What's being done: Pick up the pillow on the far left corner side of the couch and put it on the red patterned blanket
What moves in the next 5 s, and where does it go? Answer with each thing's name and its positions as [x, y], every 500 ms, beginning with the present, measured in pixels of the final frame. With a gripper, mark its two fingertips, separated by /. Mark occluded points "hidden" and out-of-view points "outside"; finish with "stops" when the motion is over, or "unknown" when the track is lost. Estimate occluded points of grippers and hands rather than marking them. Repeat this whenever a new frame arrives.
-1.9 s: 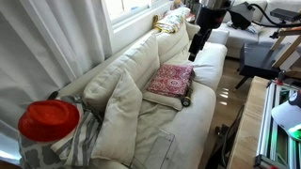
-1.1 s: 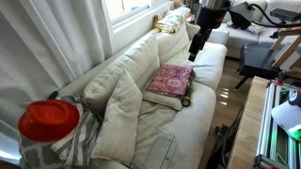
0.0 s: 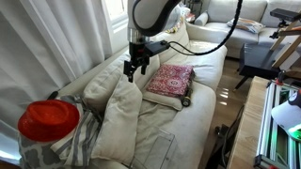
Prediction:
cream pillow: [119, 120] [119, 120] [119, 120] [119, 120] [119, 120] [119, 122] [118, 121] [115, 119] [112, 116] [118, 106] [124, 95]
gripper: [143, 74]/[132, 82] [129, 82]/[116, 88] [126, 84]/[112, 89] [124, 99]/[108, 102] [120, 103]/[104, 105] [121, 109]/[108, 112] [117, 111]/[112, 112] [113, 110]/[111, 110] [108, 98]/[106, 98] [107, 79]/[104, 79] [116, 63]/[114, 64]

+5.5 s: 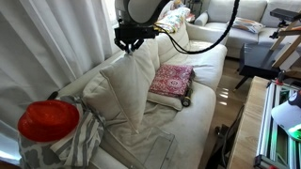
cream pillow: [131, 83] [144, 77] [157, 72] [169, 69] [182, 69] [183, 69] [182, 75] [178, 78] [169, 81] [163, 82] [161, 82]
gripper: [132, 55]/[129, 55] [135, 55]/[133, 55] [152, 47]/[150, 47] [169, 39]/[167, 40] [181, 39]/[179, 40] [181, 40]/[180, 41] [179, 49]/[178, 50] [174, 51]/[173, 52] [170, 51]/[168, 53] [170, 40]/[161, 44] [169, 31]/[157, 37]

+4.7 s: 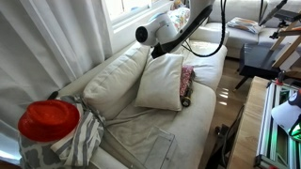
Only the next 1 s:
gripper: [169, 38]/[158, 44] [171, 27]/[158, 32] [174, 20]/[158, 22]

